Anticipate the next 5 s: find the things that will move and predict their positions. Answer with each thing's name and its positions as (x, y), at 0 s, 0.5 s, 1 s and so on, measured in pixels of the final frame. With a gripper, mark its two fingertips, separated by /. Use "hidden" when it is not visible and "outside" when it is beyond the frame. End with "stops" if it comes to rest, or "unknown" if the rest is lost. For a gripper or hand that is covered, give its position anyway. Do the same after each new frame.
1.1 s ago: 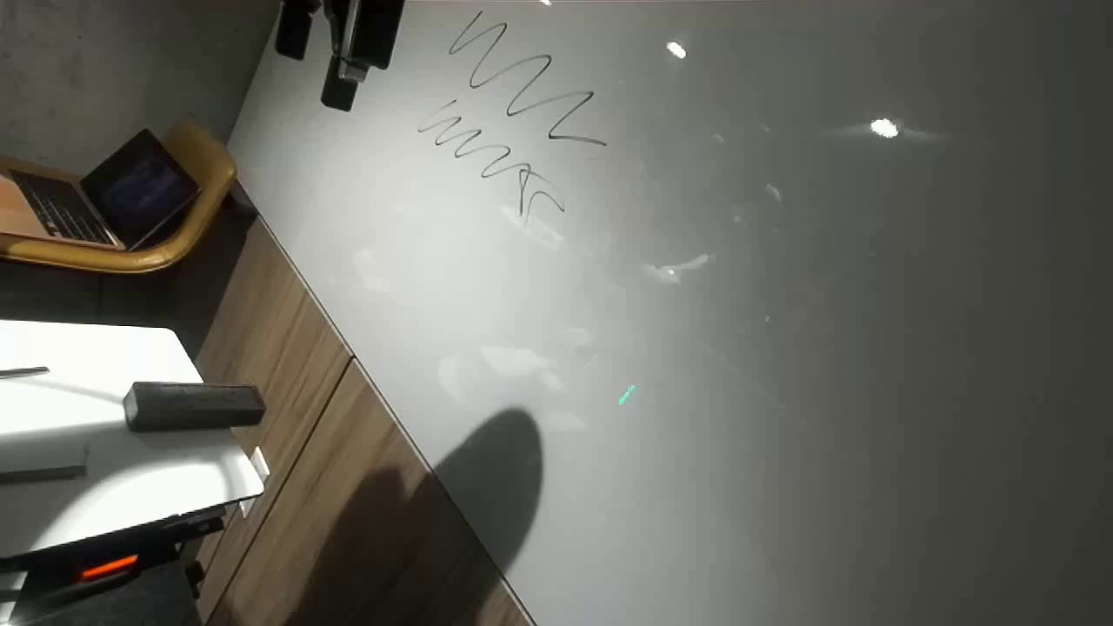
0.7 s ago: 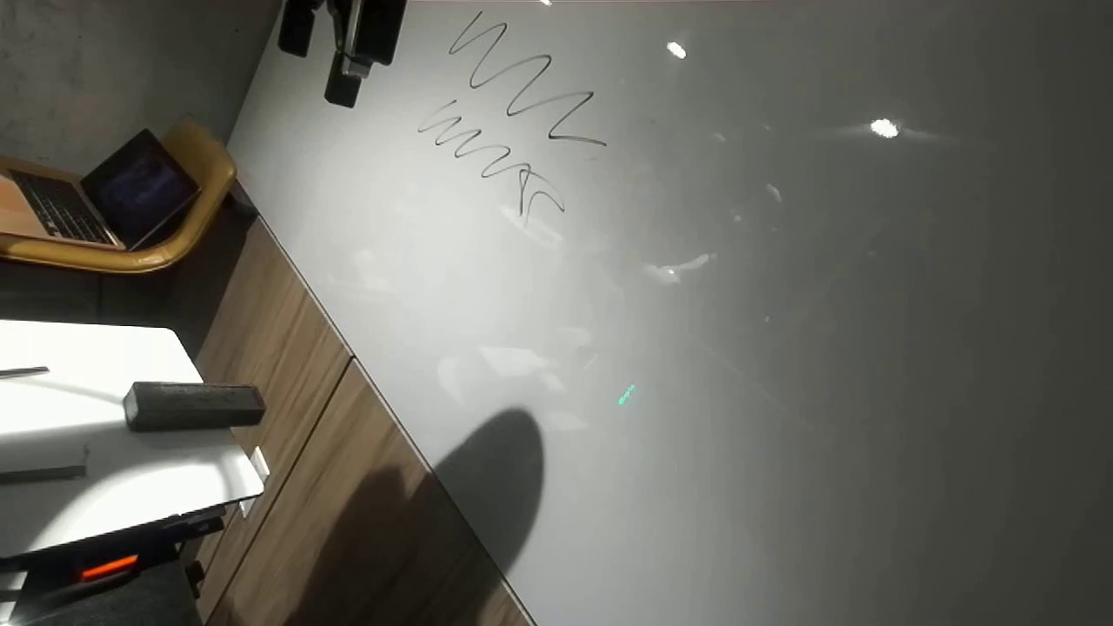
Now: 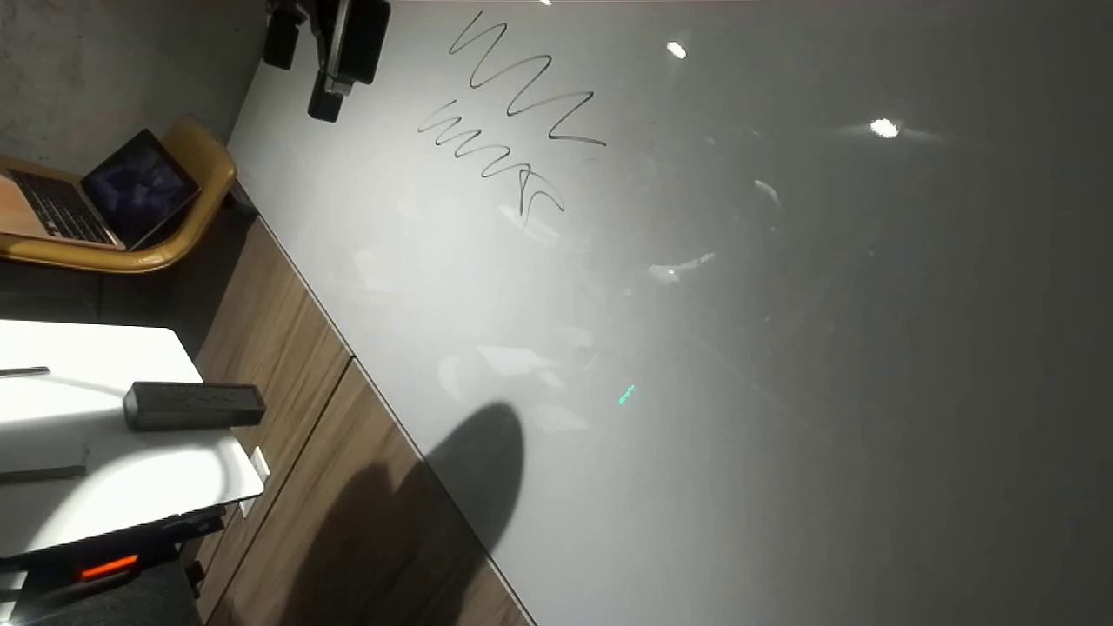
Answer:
black whiteboard eraser: (195, 407) (195, 407) (195, 407) (195, 407) (195, 407) (195, 407) (195, 407) (195, 407) (195, 407) (230, 353) (270, 290)
gripper: (321, 119)/(278, 70) (265, 199)/(226, 151) (257, 298)/(225, 257) (227, 383)/(199, 338) (220, 419)/(194, 371) (224, 423)/(196, 377) (231, 408)/(201, 363) (229, 410)/(199, 367) (219, 415)/(191, 375) (213, 408)/(196, 384) (284, 300)/(267, 280)

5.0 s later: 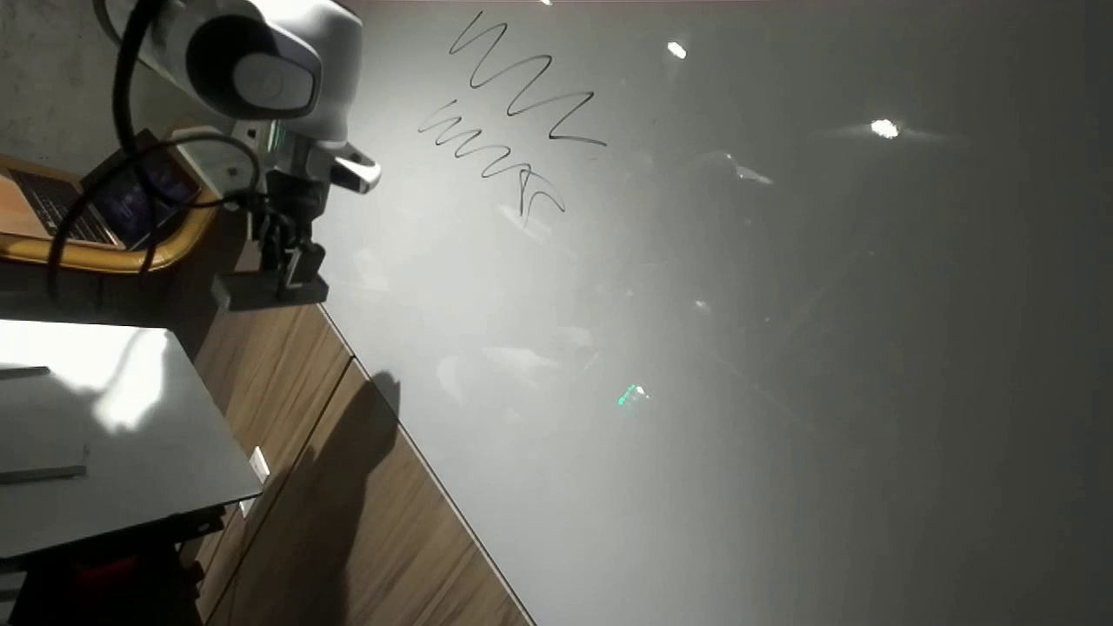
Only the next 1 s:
black whiteboard eraser: (270, 290) (353, 170) (426, 66)
gripper: (284, 300)/(267, 280) (387, 149)/(366, 134) (443, 58)/(423, 47)

